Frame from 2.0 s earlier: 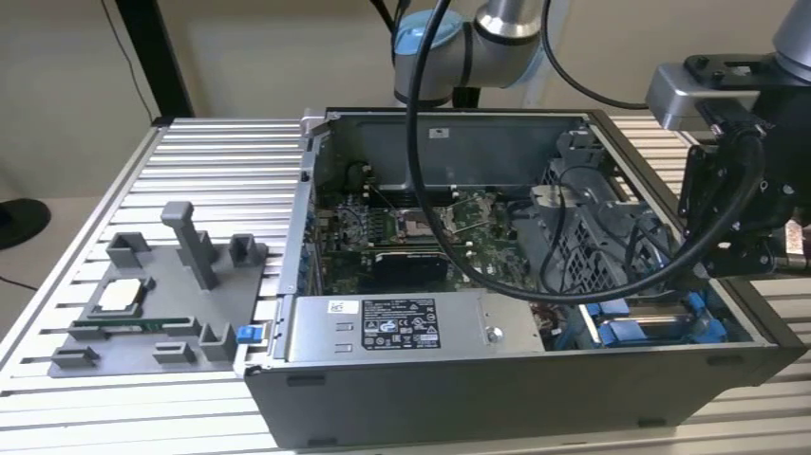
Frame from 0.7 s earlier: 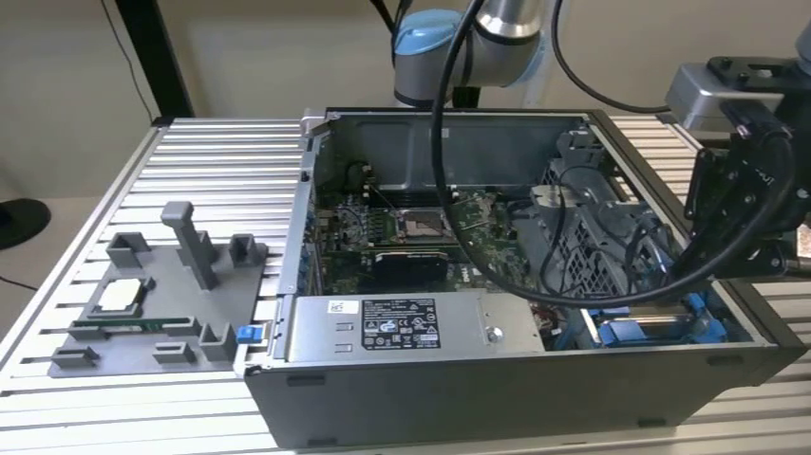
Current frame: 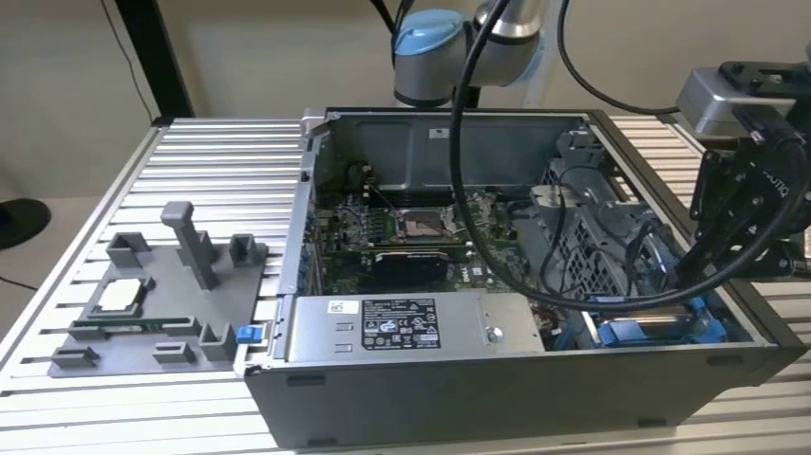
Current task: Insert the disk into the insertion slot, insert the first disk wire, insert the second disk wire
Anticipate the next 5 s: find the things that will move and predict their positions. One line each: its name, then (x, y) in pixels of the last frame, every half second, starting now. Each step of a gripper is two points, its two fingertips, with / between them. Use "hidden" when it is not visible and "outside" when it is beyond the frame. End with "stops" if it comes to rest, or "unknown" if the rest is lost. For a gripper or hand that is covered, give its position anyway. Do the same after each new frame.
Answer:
gripper: (691, 278)/(691, 278) (686, 278)/(686, 278) (682, 277)/(682, 277) (681, 276)/(681, 276) (676, 274)/(676, 274) stops

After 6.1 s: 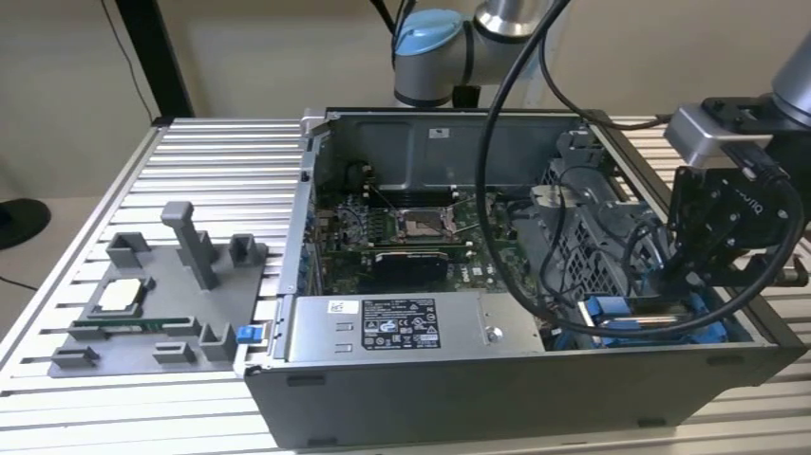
gripper: (672, 283)/(672, 283) (671, 286)/(671, 286) (670, 288)/(670, 288) (670, 289)/(670, 289) (669, 289)/(669, 289) (670, 290)/(670, 290) (669, 291)/(669, 291) (667, 293)/(667, 293) (665, 297)/(665, 297) (664, 297)/(664, 297) (650, 256)/(696, 329)

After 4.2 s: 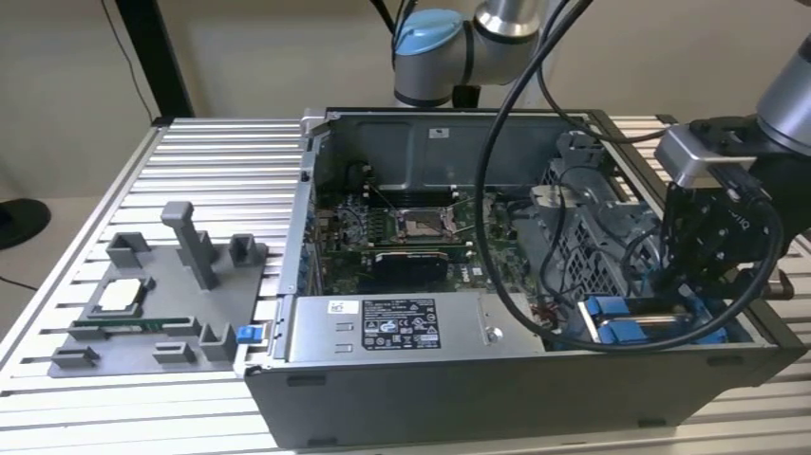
gripper: (664, 297)/(664, 297) (650, 256)/(696, 329) (651, 255)/(697, 328) (654, 250)/(701, 323) (658, 244)/(706, 318) (663, 236)/(714, 310) (670, 225)/(724, 300) (672, 223)/(726, 297) (672, 222)/(727, 297) (688, 266)/(688, 266) (688, 256)/(700, 273)

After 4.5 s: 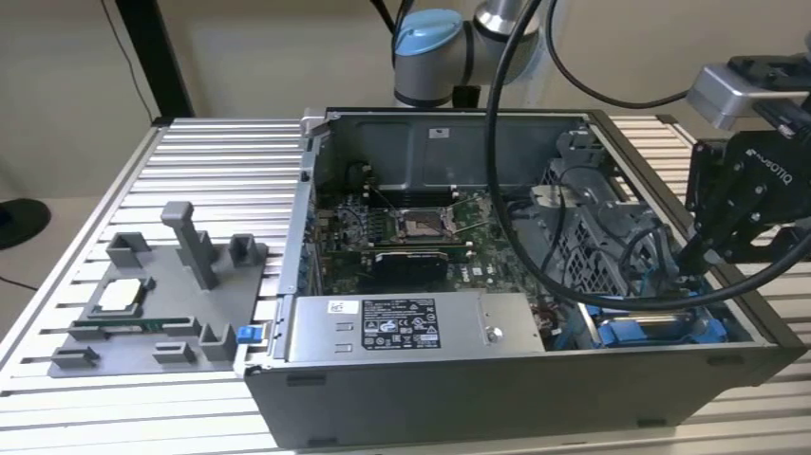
gripper: (688, 266)/(688, 266) (688, 256)/(700, 273) (687, 222)/(744, 296) (692, 223)/(750, 297) (691, 225)/(748, 298) (691, 226)/(748, 300) (685, 225)/(739, 297) (681, 225)/(735, 296) (681, 225)/(734, 296) (680, 226)/(732, 297) (693, 268)/(693, 268)

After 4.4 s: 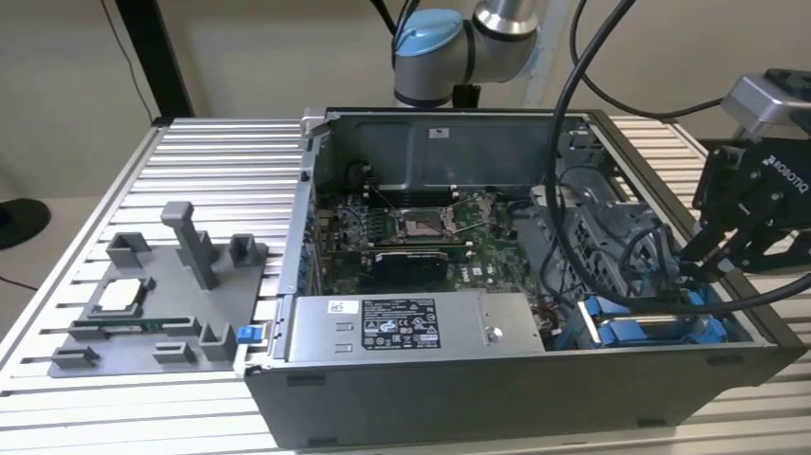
gripper: (680, 226)/(732, 297) (682, 236)/(722, 291) (692, 267)/(692, 267) (691, 267)/(691, 267) (691, 266)/(691, 266) (693, 259)/(693, 259) (685, 257)/(685, 257) (670, 258)/(670, 258) (659, 257)/(659, 257) stops

